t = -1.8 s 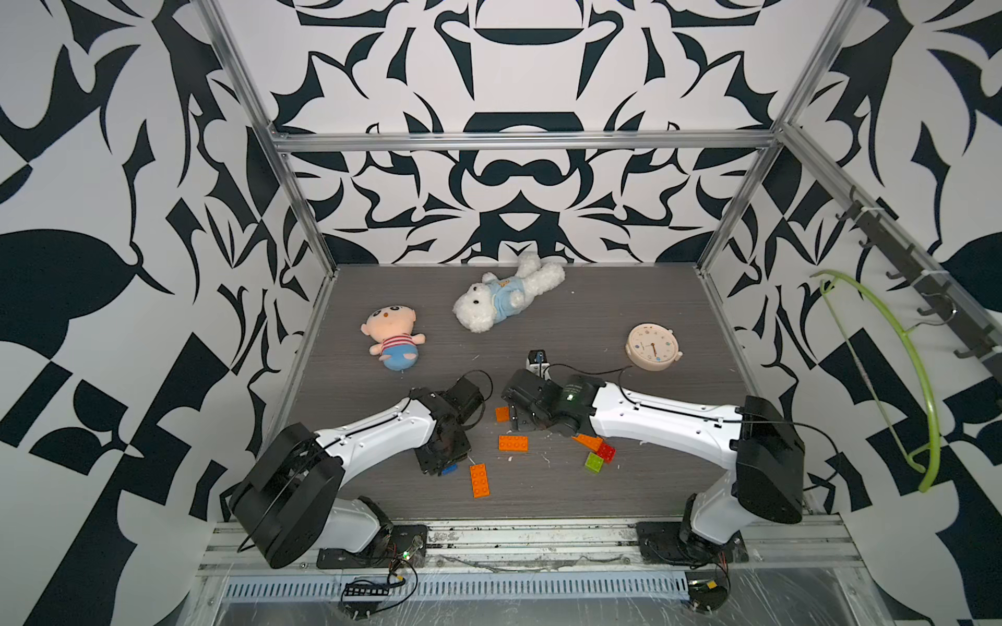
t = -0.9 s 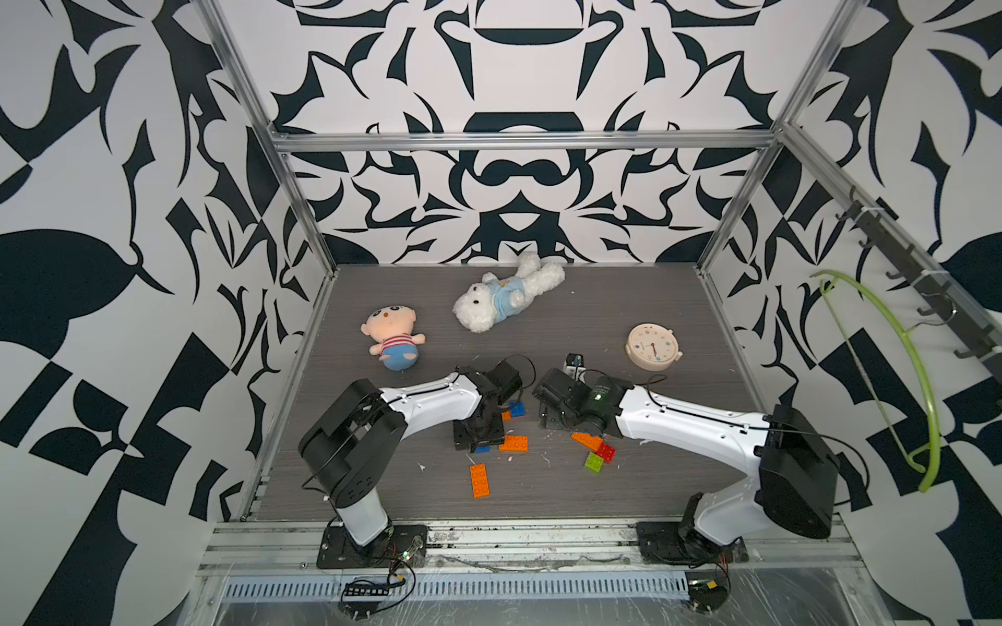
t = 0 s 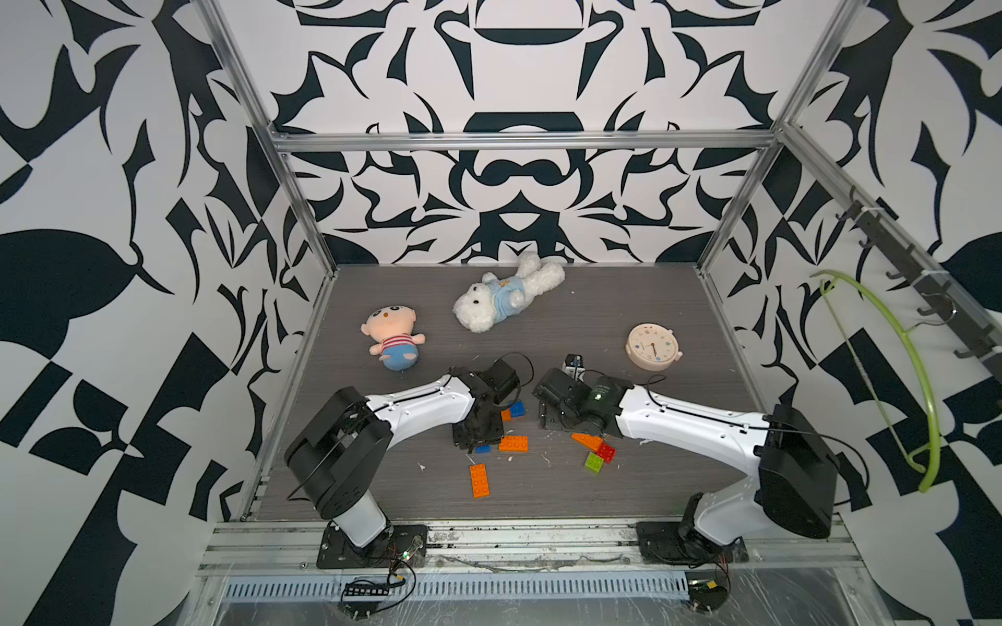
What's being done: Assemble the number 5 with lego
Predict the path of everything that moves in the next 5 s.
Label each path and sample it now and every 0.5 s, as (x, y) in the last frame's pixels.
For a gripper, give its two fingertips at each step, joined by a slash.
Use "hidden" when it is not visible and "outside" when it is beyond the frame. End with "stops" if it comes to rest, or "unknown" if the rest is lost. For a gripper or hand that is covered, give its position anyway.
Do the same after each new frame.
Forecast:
small blue brick: (482, 446) (482, 446) (482, 446) (493, 442) (504, 440) stops
left gripper: (471, 449)/(492, 444) (471, 449)/(492, 444) (471, 449)/(492, 444) (483, 445)/(503, 441) (495, 442)/(514, 439) stops

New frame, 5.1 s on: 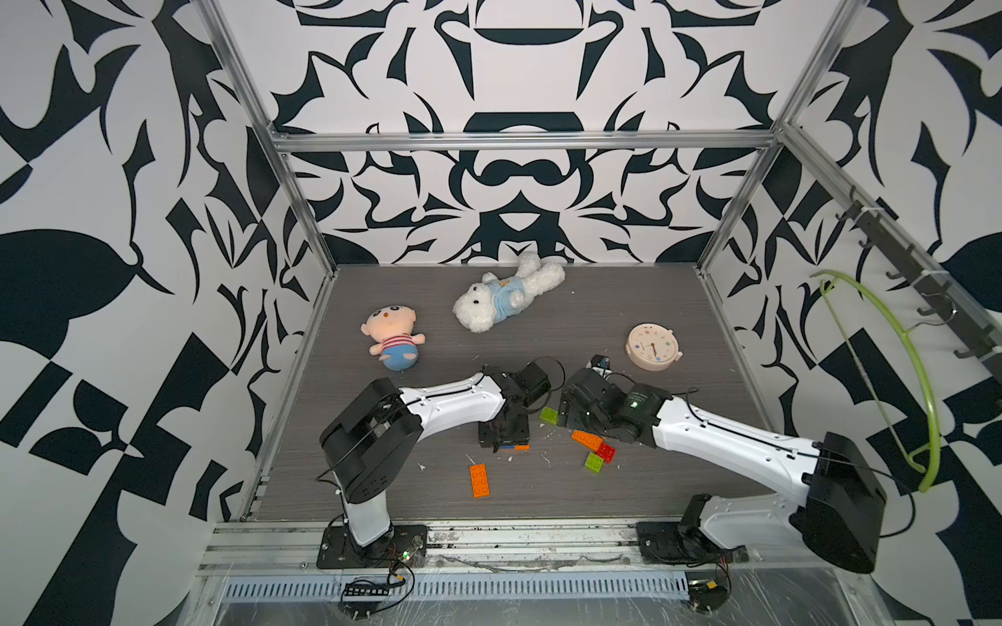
left gripper: (495, 448)/(517, 443) (454, 458)/(471, 447) (419, 467)/(431, 451) (406, 469)/(418, 453) (394, 471)/(404, 456) (392, 472)/(402, 456) (407, 469)/(418, 454) (422, 466)/(434, 452) stops
right gripper: (562, 426)/(565, 408) (541, 441)/(543, 424) (521, 456)/(522, 440) (502, 466)/(509, 455) (483, 476)/(496, 470) (479, 481)/(495, 476) (499, 477)/(512, 469) (518, 474)/(529, 463) (524, 474)/(532, 461) (522, 476)/(527, 462) (521, 473)/(521, 459)

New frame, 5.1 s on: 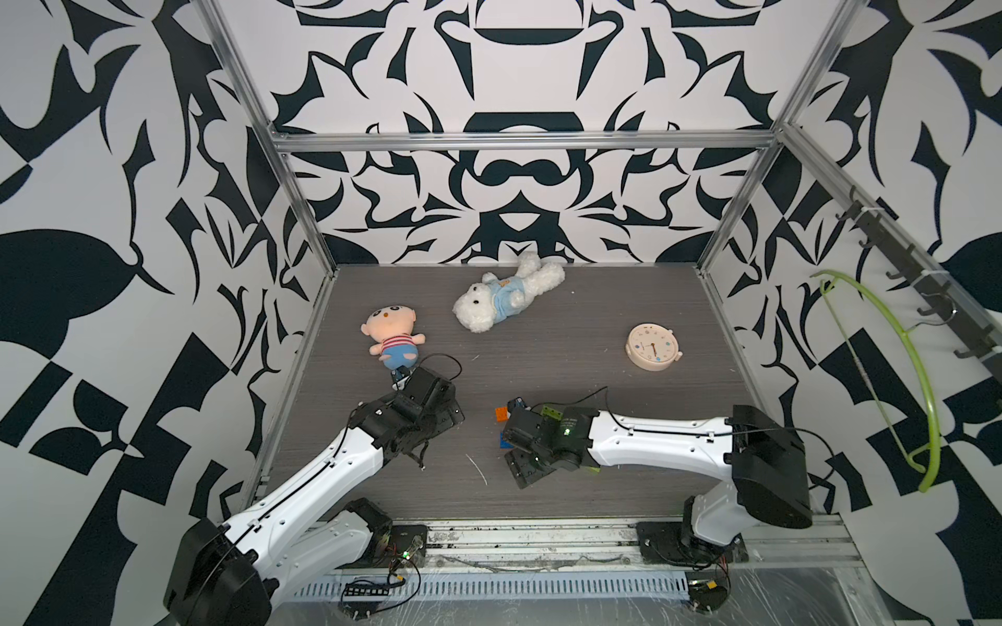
right gripper: (523, 468)/(520, 454) (524, 463)/(521, 449) (523, 460)/(520, 446) (523, 460)/(520, 446) (523, 448)/(521, 434) (510, 444)/(510, 430) stops

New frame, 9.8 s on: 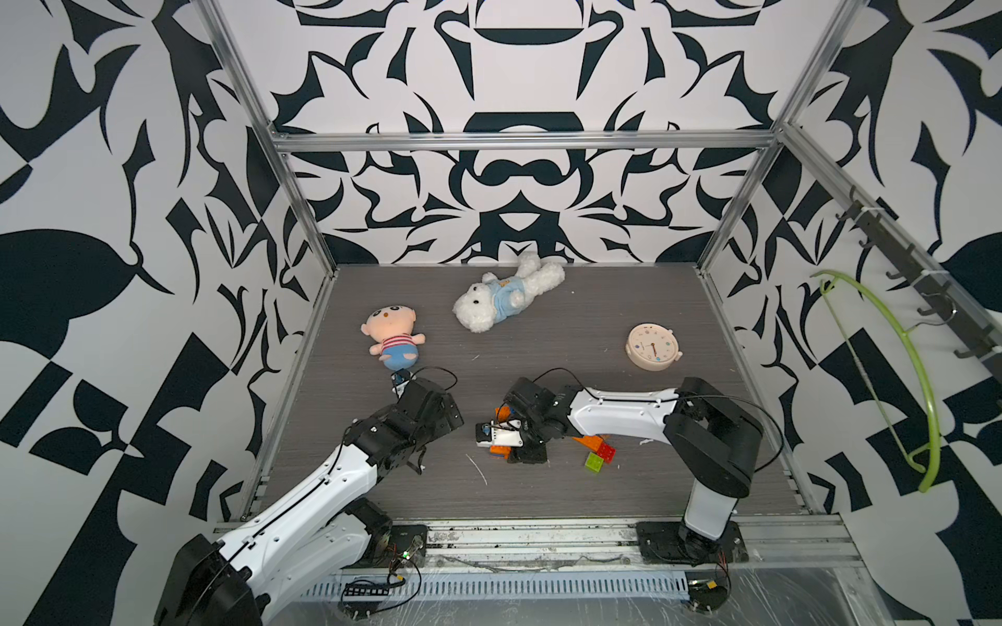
long orange brick: (506, 443) (509, 420) (512, 399) (515, 380) (512, 391) (507, 387) (506, 400) stops
right gripper: (510, 454)/(512, 437) (514, 431)/(516, 414) (518, 410)/(520, 393) (520, 391)/(523, 376) (517, 402)/(521, 387) (510, 399)/(518, 383) (508, 411)/(515, 396) stops

